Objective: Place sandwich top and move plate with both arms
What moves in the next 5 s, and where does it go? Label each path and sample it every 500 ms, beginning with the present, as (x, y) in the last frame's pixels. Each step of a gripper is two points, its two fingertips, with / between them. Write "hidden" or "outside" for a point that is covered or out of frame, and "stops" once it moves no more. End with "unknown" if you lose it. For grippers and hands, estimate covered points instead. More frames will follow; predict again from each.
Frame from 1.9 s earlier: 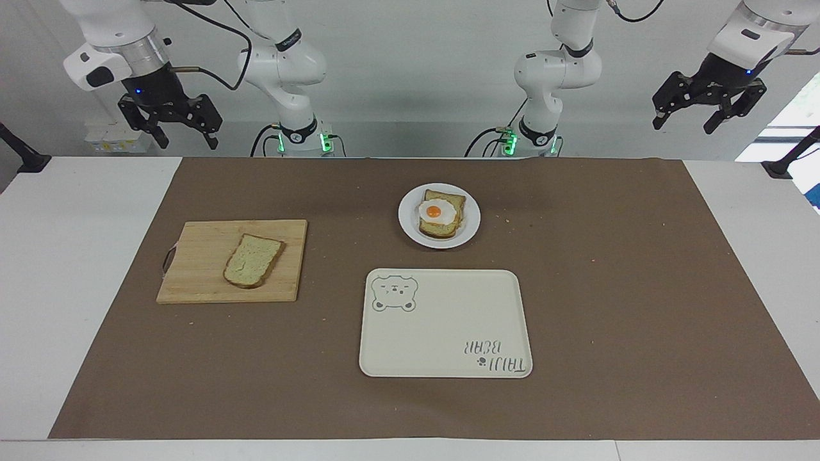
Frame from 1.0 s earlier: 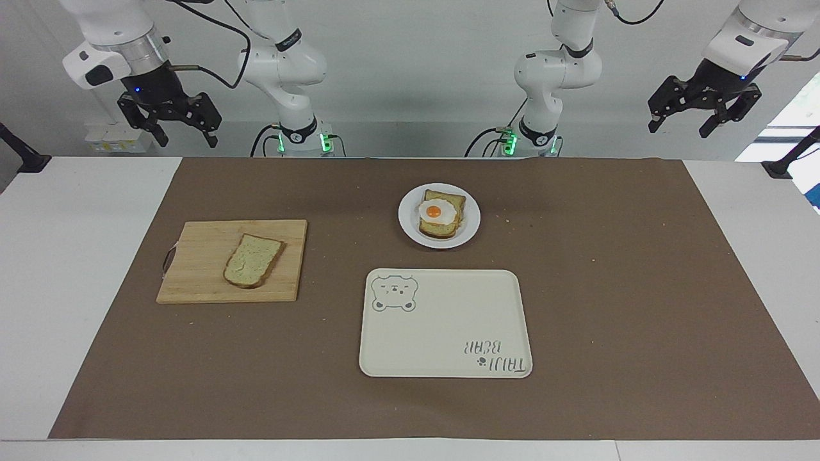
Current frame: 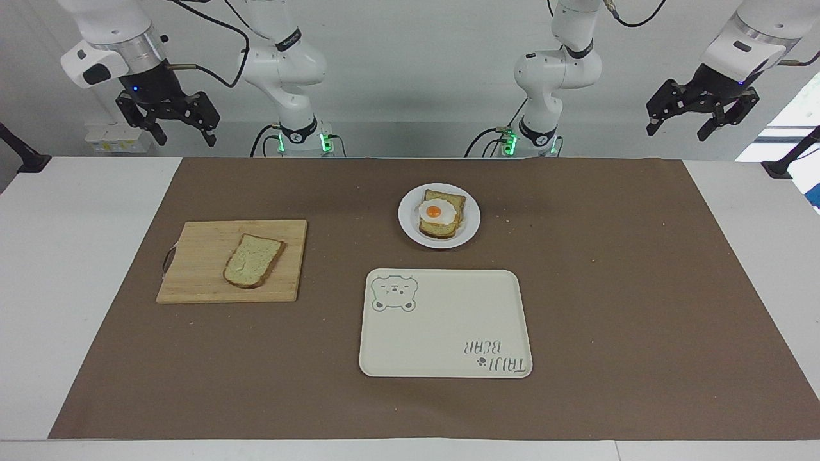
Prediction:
robot's right gripper: (165, 142)/(211, 143) (162, 147)/(208, 148) (152, 176)/(196, 179) (165, 226)/(206, 229) (177, 252)/(216, 255) (192, 256)/(228, 260) (199, 257)/(234, 261) (216, 261)/(248, 265) (220, 260)/(250, 265) (227, 263)/(247, 266) (231, 264)/(238, 266)

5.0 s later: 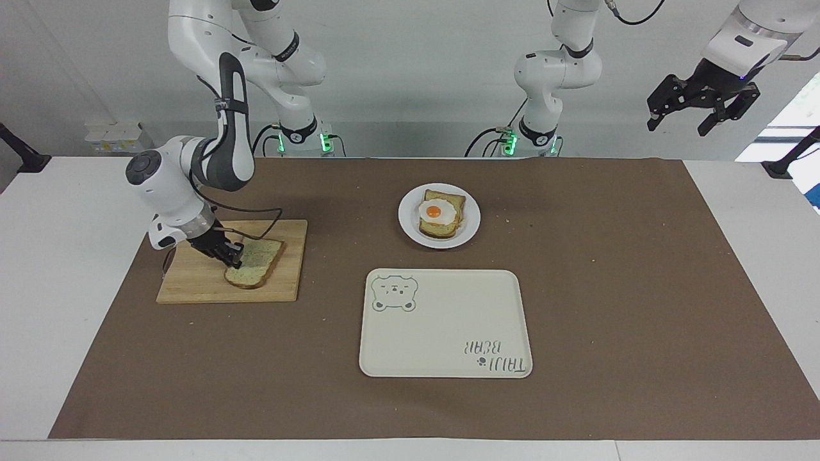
plain bread slice: (255, 261) (258, 266) (256, 255) (271, 248) (319, 242) (379, 224) (419, 206) (436, 202) (444, 207) (446, 209) (440, 211)
robot's right gripper: (231, 264)/(238, 266) (234, 268)/(237, 269) (230, 256)/(234, 257) (247, 247)/(251, 247) (295, 243)/(299, 242) (361, 223)/(364, 223) (403, 203)/(406, 203) (418, 201)/(422, 200) (430, 209)/(433, 208) (424, 213)/(429, 212) (392, 227)/(423, 218)

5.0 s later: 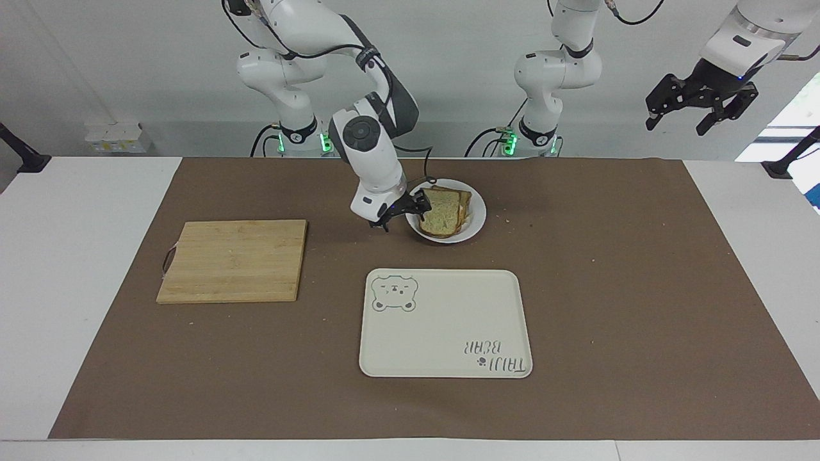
robot's right gripper: (390, 228)/(421, 218) (326, 232)/(363, 226) (278, 229)/(319, 227) (268, 194)/(312, 195) (240, 163)/(284, 169) (176, 136)/(217, 146) (168, 140)/(213, 143) (185, 142)/(231, 144) stops

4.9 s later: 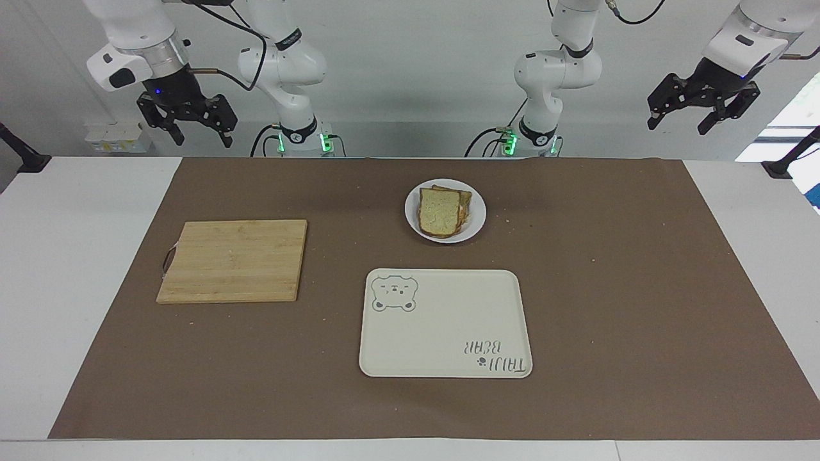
plain bread slice: (439, 211) (439, 211) (439, 211) (439, 211) (439, 211) (439, 211) (439, 211) (439, 211) (436, 212) (448, 220) (465, 246)
white round plate: (446, 211) (446, 211) (446, 211) (446, 211) (446, 211) (446, 211) (446, 211) (445, 211) (443, 210) (454, 217) (470, 242)
bread slice with egg topping: (448, 210) (448, 210) (448, 210) (448, 210) (448, 210) (448, 210) (448, 210) (448, 210) (445, 209) (455, 214) (470, 240)
robot's left gripper: (653, 126)/(700, 130) (653, 125)/(700, 129) (650, 122)/(696, 126) (598, 141)/(635, 153) (533, 183)/(565, 194) (497, 197)/(521, 210) (485, 210)/(498, 220) (474, 217)/(484, 225) (473, 213)/(474, 214) (483, 217)/(484, 217) (505, 239)/(505, 240)

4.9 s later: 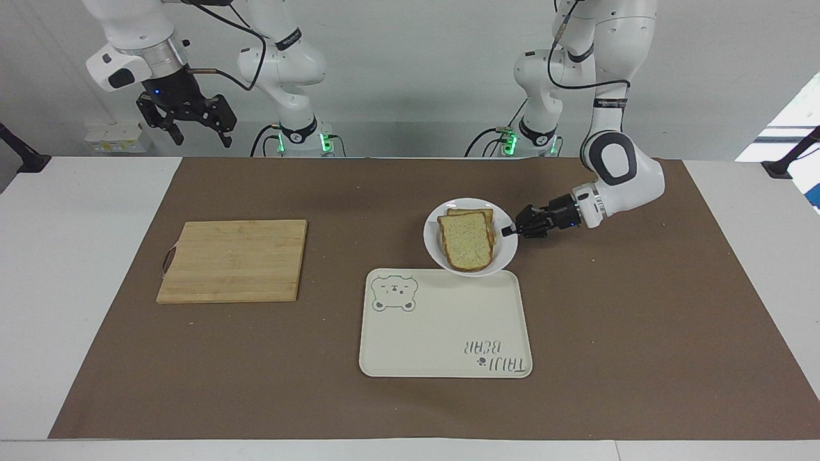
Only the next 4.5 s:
plain bread slice: (465, 241) (464, 291) (460, 325) (449, 325) stops
white round plate: (470, 237) (469, 285) (464, 318) (456, 318) stops
bread slice with egg topping: (470, 234) (468, 281) (462, 312) (455, 313) stops
robot's left gripper: (503, 235)/(503, 235) (511, 285)/(511, 286) (495, 305)/(495, 305) (485, 302)/(490, 304) (495, 300)/(508, 304) (557, 264)/(591, 276) (616, 192)/(661, 204) (639, 133)/(688, 142) stops

